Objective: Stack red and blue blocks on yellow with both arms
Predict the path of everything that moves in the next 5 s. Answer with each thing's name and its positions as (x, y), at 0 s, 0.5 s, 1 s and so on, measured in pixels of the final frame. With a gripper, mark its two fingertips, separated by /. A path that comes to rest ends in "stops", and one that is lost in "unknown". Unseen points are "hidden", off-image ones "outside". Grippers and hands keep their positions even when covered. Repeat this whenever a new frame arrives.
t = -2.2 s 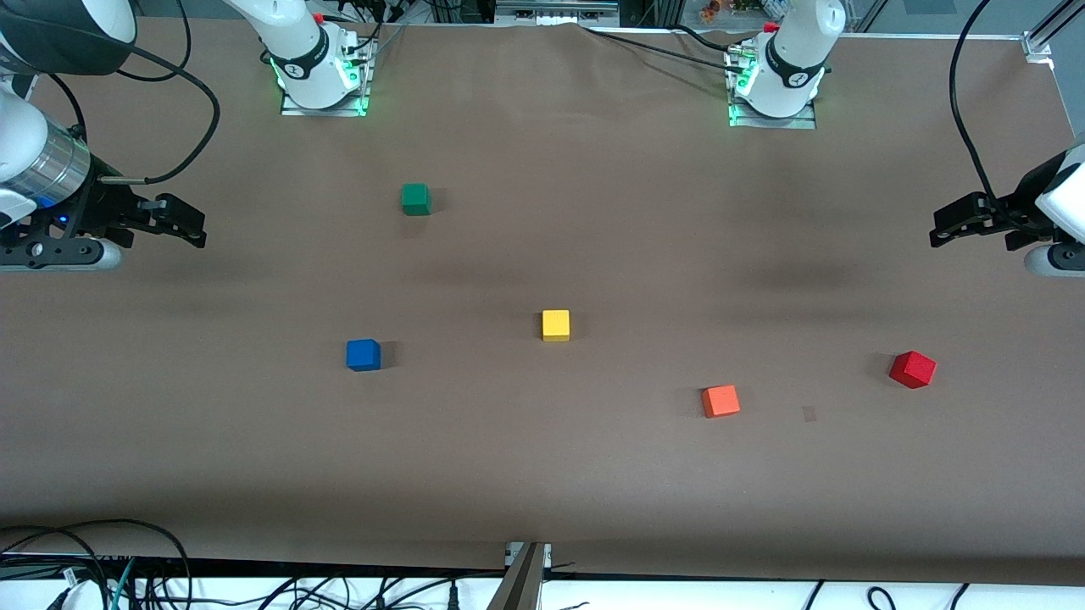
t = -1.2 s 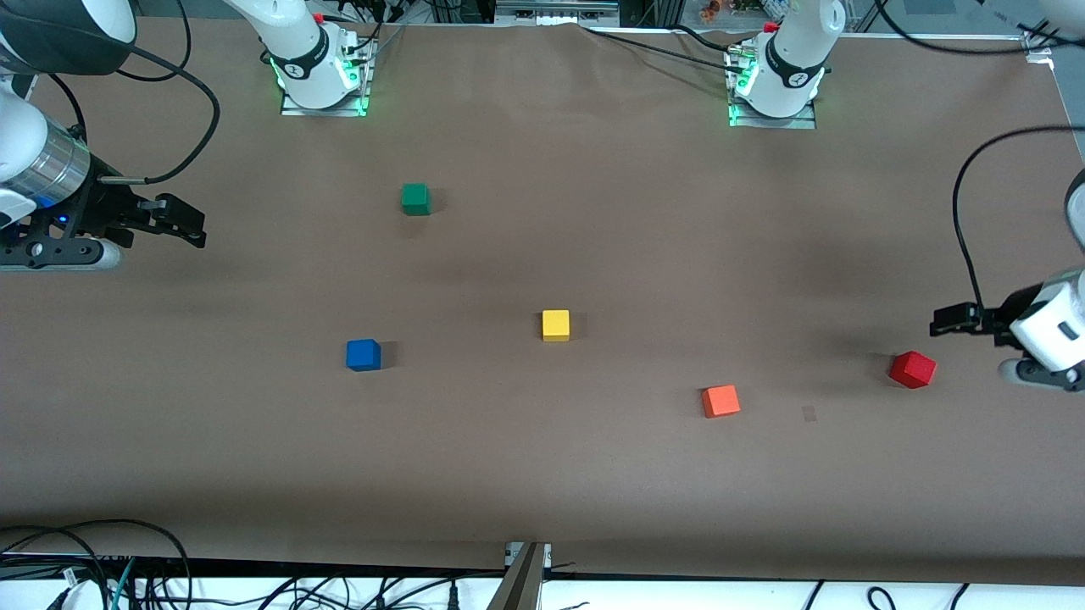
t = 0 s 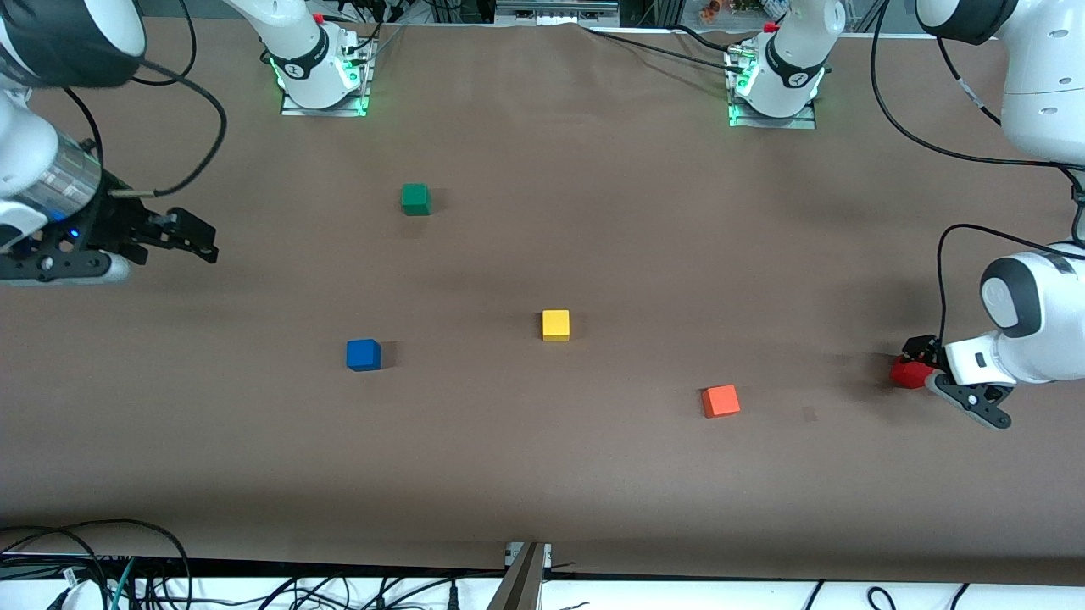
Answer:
red block: (912, 369) (912, 369) (894, 374) (769, 355) (634, 324) (582, 320) (570, 321) (564, 319) stops
blue block: (363, 354) (363, 354) (363, 354) (363, 354) (363, 354) (363, 354) (363, 354) (363, 354) (363, 354) (363, 354) (407, 341)
robot's left gripper: (905, 360)/(947, 388) (901, 351)/(936, 375) (892, 361)/(916, 378) (768, 346)/(795, 360) (602, 298)/(632, 306) (566, 317)/(595, 320) (553, 313)/(582, 314) (543, 304)/(571, 306) (540, 307)/(568, 309) (538, 313)/(576, 314) (604, 343)/(659, 338)
robot's right gripper: (149, 260)/(213, 259) (172, 281)/(233, 279) (199, 293)/(257, 292) (231, 306)/(287, 302) (291, 342)/(342, 338) (336, 364)/(382, 361) (328, 364)/(373, 363) (333, 360)/(376, 361) (340, 358)/(379, 359) (346, 358)/(376, 359) (350, 359)/(376, 360)

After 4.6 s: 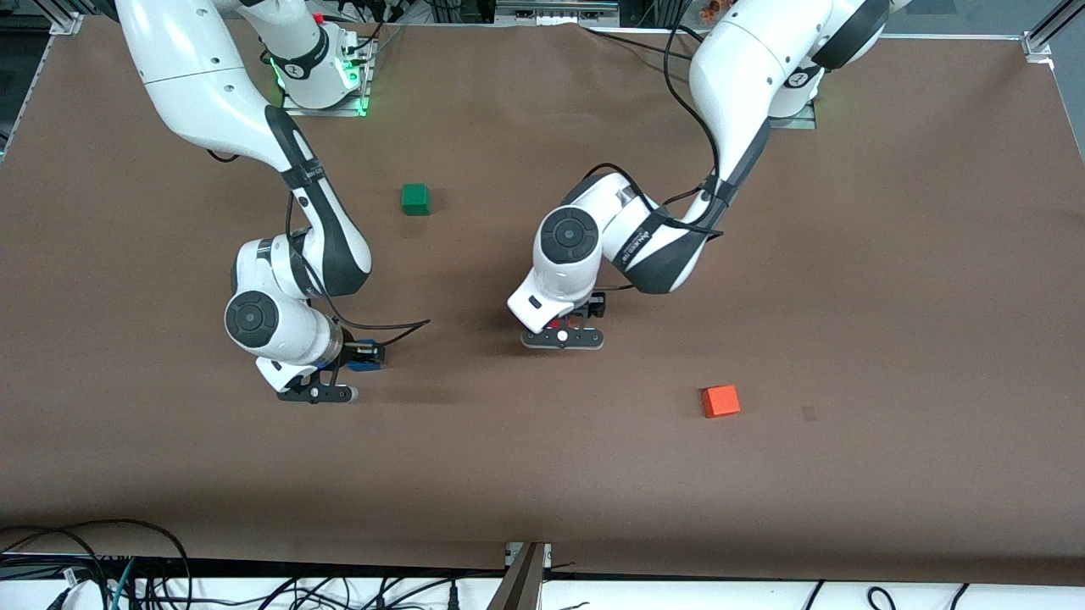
blue block: (363, 354) (416, 338) (469, 322) (533, 299) (554, 296) stops
robot's left gripper: (539, 316)/(582, 317) (631, 345)/(688, 341) (817, 328)/(885, 322) (930, 287)/(1003, 284) (905, 234)/(972, 234) stops
robot's right gripper: (346, 358)/(376, 359) (353, 359)/(379, 360) (426, 333)/(455, 332) (526, 291)/(556, 292) (538, 297)/(567, 297) (542, 300)/(570, 301) (542, 300)/(571, 301) (531, 300)/(578, 302) (501, 301)/(554, 308) (344, 301)/(401, 315) (217, 256)/(274, 266)

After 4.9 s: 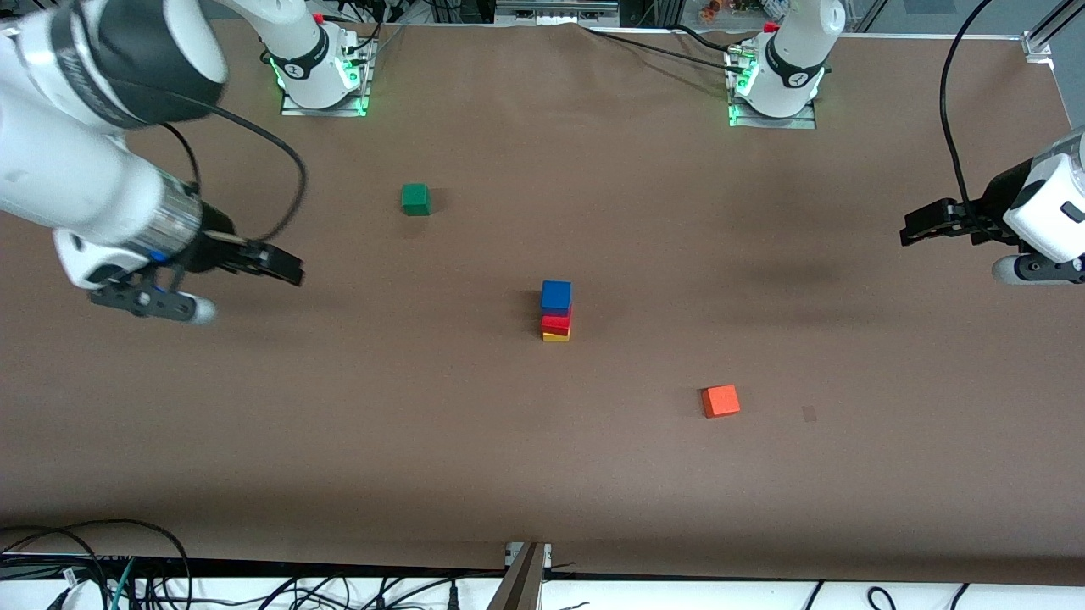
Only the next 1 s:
robot's right gripper: (244, 269)/(301, 281) (152, 227)/(211, 233) (139, 219)/(203, 220)

